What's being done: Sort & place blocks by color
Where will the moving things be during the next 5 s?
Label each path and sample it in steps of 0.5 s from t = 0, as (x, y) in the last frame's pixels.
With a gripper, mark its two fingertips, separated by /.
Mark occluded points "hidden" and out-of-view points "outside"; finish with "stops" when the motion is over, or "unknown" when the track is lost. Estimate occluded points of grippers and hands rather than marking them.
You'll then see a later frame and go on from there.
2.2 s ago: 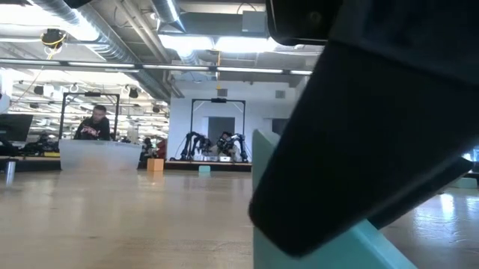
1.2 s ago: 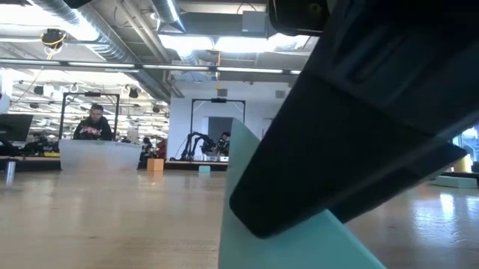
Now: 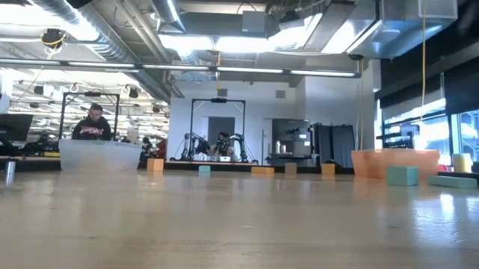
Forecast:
robot's left gripper: (80, 1)/outside outside outside outside (126, 1)/outside (143, 25)/(143, 19) (150, 45)/(153, 41) (169, 67)/(172, 63) (174, 75)/(177, 72) stops
robot's right gripper: outside outside outside outside outside (429, 45)/(417, 63) (404, 102)/(381, 106) (417, 143)/(390, 146) (422, 168)/(393, 170) (424, 191)/(394, 189) (411, 185)/(393, 184)

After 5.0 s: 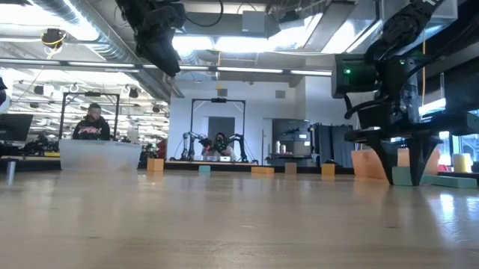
thick teal block: (409, 176) (380, 117) hidden hidden hidden hidden hidden hidden hidden hidden hidden
robot's left gripper: (175, 75)/(178, 71) (175, 75)/(178, 71) (176, 74)/(176, 71) (177, 73)/(176, 69) (177, 73)/(176, 69) (177, 73)/(176, 69) (177, 73)/(176, 69) (177, 73)/(177, 68) (183, 69)/(183, 65) stops
robot's right gripper: (413, 187)/(395, 186) (377, 123)/(365, 126) (478, 26)/(459, 47) outside outside outside outside outside (455, 137)/outside (420, 150)/(452, 149) (425, 160)/(461, 159)

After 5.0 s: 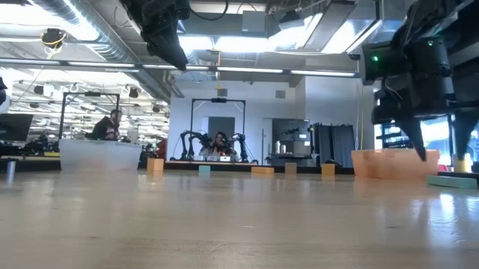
flat teal block: (452, 182) (452, 182) (406, 179) (404, 179) (405, 179) (394, 169) (368, 143) hidden hidden hidden hidden
robot's left gripper: (185, 68)/(186, 63) (183, 72)/(185, 68) (182, 73)/(184, 69) (182, 73)/(184, 69) (182, 73)/(184, 69) (182, 73)/(184, 69) (184, 70)/(184, 66) (181, 69)/(178, 63) stops
robot's right gripper: (425, 160)/(461, 159) (433, 180)/(472, 181) (387, 169)/(418, 175) (398, 162)/(426, 164) (400, 187)/(427, 185) (399, 185)/(412, 184) (369, 146)/(379, 147) (435, 75)/(446, 79) outside outside outside

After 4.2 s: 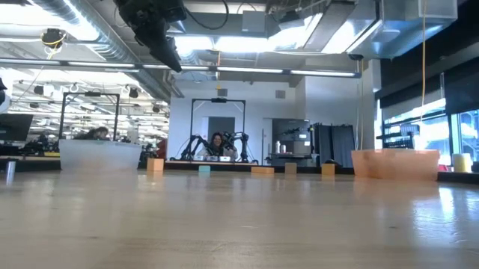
robot's left gripper: (180, 69)/(176, 64) (180, 69)/(176, 64) (180, 70)/(177, 64) (190, 73)/(194, 69) (184, 109)/(190, 106) (156, 128)/(164, 128) (156, 136)/(164, 136) (153, 137)/(162, 136) (147, 138)/(155, 137) (146, 137)/(154, 137) (153, 136)/(164, 135)
robot's right gripper: outside outside outside outside (426, 64)/(458, 68) (372, 85)/(392, 86) (350, 91)/(365, 93) (289, 69)/(299, 77) (273, 57)/(284, 68) stops

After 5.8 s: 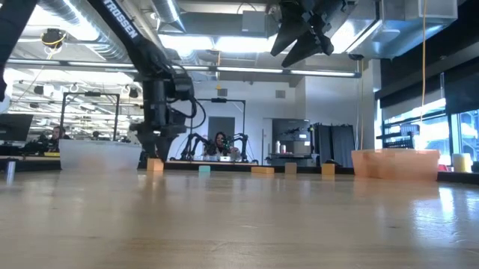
orange cube: (155, 164) (155, 164) (154, 164) (148, 145) (118, 110) (106, 117) hidden hidden hidden hidden hidden
robot's left gripper: (154, 158)/(164, 160) (152, 165)/(161, 169) (152, 163)/(157, 167) (152, 145)/(156, 147) (114, 109)/(120, 111) (102, 120)/(112, 124) (98, 110)/(107, 113) (49, 68)/(62, 64) (32, 42)/(43, 29) outside outside

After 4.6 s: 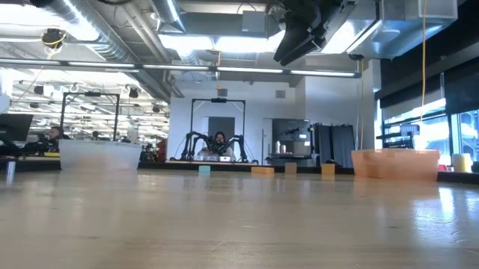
tan arch block: hidden hidden hidden hidden hidden (19, 55) (61, 52) (131, 46) (173, 41) (175, 38) (177, 33)
robot's left gripper: outside outside outside outside outside outside (97, 69)/(100, 61) (169, 56)/(165, 43) (185, 46)/(181, 33) (185, 44)/(181, 31) (190, 36)/(185, 21)
robot's right gripper: (276, 62)/(282, 66) (276, 62)/(282, 65) (275, 61)/(281, 65) (275, 63)/(282, 67) (275, 63)/(281, 67) (271, 60)/(278, 64) (270, 49)/(265, 53) (259, 31)/(253, 35) (223, 15)/(214, 8) (198, 24)/(191, 15) (188, 28)/(183, 17)

